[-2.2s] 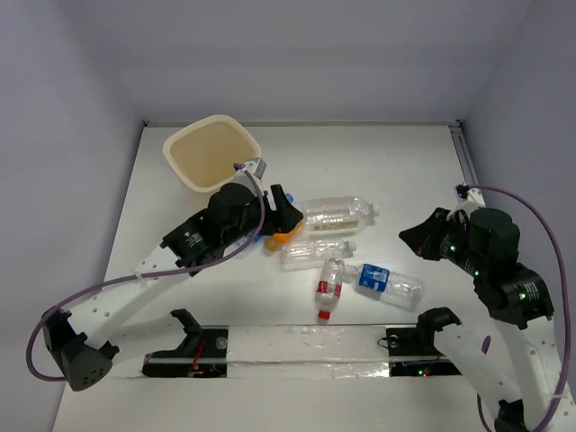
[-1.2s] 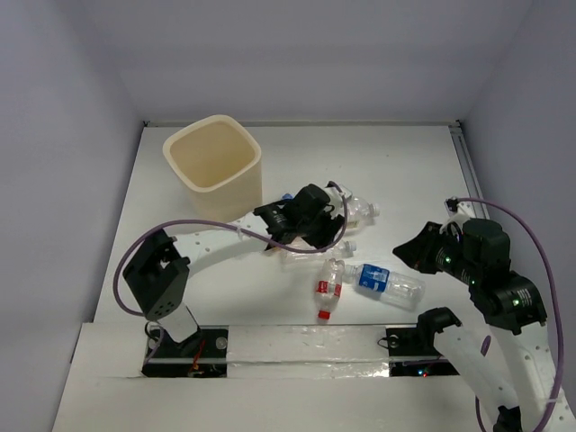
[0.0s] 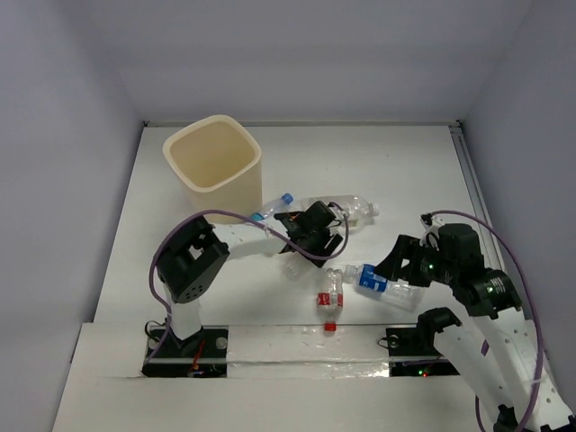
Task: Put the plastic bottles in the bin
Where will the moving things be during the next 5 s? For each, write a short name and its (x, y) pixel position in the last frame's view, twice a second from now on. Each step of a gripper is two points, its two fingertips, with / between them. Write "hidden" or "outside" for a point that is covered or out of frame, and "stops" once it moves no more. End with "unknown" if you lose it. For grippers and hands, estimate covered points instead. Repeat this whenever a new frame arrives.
small clear unlabeled bottle: (313, 255) (308, 210) (228, 139) (193, 134) (223, 171) hidden hidden hidden (221, 186) stops
bottle with red label and red cap: (330, 297) (330, 297) (330, 297) (331, 297) (332, 295) (280, 204) (228, 140) hidden hidden hidden hidden
robot's left gripper: (309, 248)/(324, 261) (311, 203)/(330, 213) (220, 135)/(242, 132) (175, 121)/(196, 113) (181, 137)/(211, 128) (209, 157)/(216, 156) (218, 213)/(222, 212) (260, 237)/(278, 240) (274, 225)/(298, 232) (279, 222)/(303, 232) (289, 224)/(304, 230)
robot's right gripper: (373, 270)/(392, 273) (355, 279)/(373, 280) (323, 283)/(346, 281) (319, 283)/(342, 281) (321, 284)/(338, 282) (278, 191)/(297, 189) (222, 101)/(243, 104) (260, 116)/(263, 116) (353, 237)/(357, 237) (355, 264)/(377, 270) (356, 273)/(386, 274)

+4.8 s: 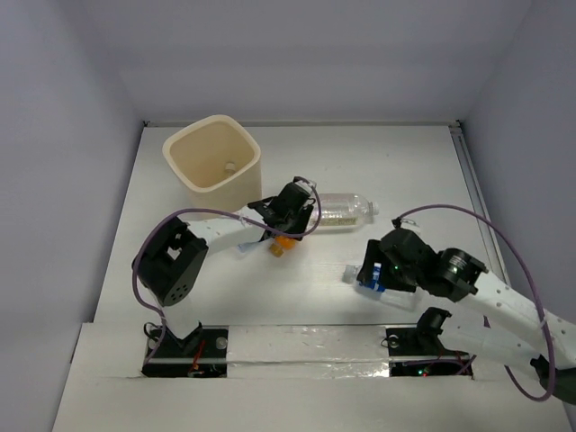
small orange bottle: (287, 237) (294, 208) (256, 145) (250, 134) (222, 115) (201, 111) (213, 164) (216, 167) (211, 170) stops
bottle with blue label and white cap: (385, 283) (385, 283) (385, 283) (387, 287) (376, 291) (330, 244) (255, 140) (227, 144) (231, 174) (231, 180) (231, 180)
robot's left gripper: (288, 226)/(300, 231) (290, 192)/(306, 197) (247, 130)/(265, 132) (241, 119)/(258, 120) (210, 98)/(228, 97) (186, 97)/(205, 94) (181, 119)/(214, 113) (199, 172)/(223, 171) (250, 206)/(269, 211) (256, 213)/(282, 224) (255, 218)/(280, 229)
robot's right gripper: (358, 277)/(385, 281) (356, 282)/(388, 273) (351, 289)/(378, 271) (356, 286)/(381, 269) (354, 281)/(370, 272) (313, 227)/(332, 220) (250, 107)/(269, 105) (216, 100)/(243, 105) (311, 117)/(311, 117) (350, 191)/(360, 194) (361, 206)/(377, 216)

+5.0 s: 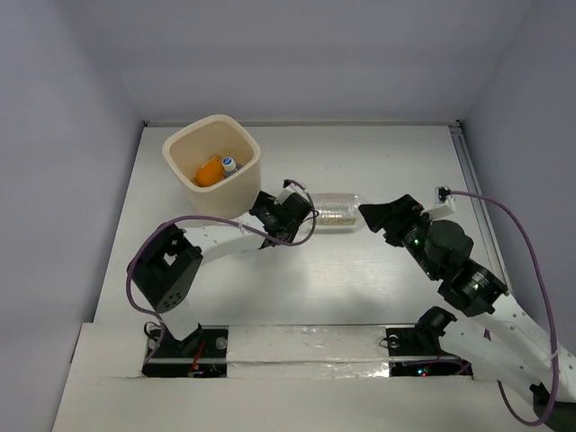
bottle with light blue label and blue cap: (261, 223) (261, 223) (267, 226) (271, 200) (257, 155) (203, 93) (212, 106) (229, 164) stops
large clear bottle with pale label: (337, 212) (337, 212) (337, 212) (336, 212) (336, 214) (336, 215) (334, 218) (336, 208) (347, 212) (363, 217) (374, 219)
robot's left gripper: (255, 218)/(280, 229) (249, 216)/(273, 225) (260, 220)/(273, 225) (261, 204)/(276, 207) (260, 153)/(277, 155) (190, 100)/(208, 97) (190, 115)/(224, 109) (192, 118)/(227, 113) (189, 121)/(224, 116) (186, 127)/(222, 122) (187, 130)/(222, 126)
robot's right gripper: (361, 205)/(377, 214) (358, 215)/(376, 232) (339, 209)/(358, 229) (359, 188)/(377, 205) (346, 156)/(365, 168) (347, 190)/(373, 200) (334, 199)/(360, 207) (330, 195)/(357, 203) (335, 199)/(363, 202) (350, 211)/(380, 211) (360, 216)/(389, 217)

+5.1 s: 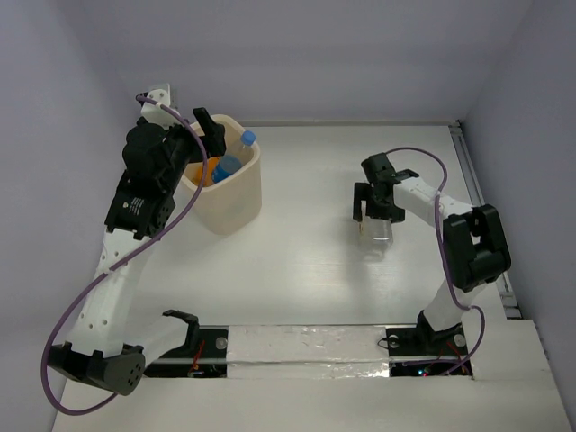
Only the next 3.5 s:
large clear bottle with pale label: (376, 220) (372, 181) (286, 70) (208, 116) (205, 127) (201, 149) stops
robot's left gripper: (187, 130)/(222, 126) (193, 134)/(227, 130) (167, 87)/(193, 79) (144, 89)/(169, 78) (145, 96)/(171, 85) (147, 96)/(173, 86) (160, 136)/(197, 125) (181, 171)/(211, 159)
robot's right gripper: (361, 220)/(390, 221) (354, 190)/(381, 193) (258, 58)/(280, 62) (190, 125)/(215, 125) (189, 126)/(220, 124) (197, 118)/(226, 115) (360, 154)/(378, 152) (365, 204)/(393, 205)

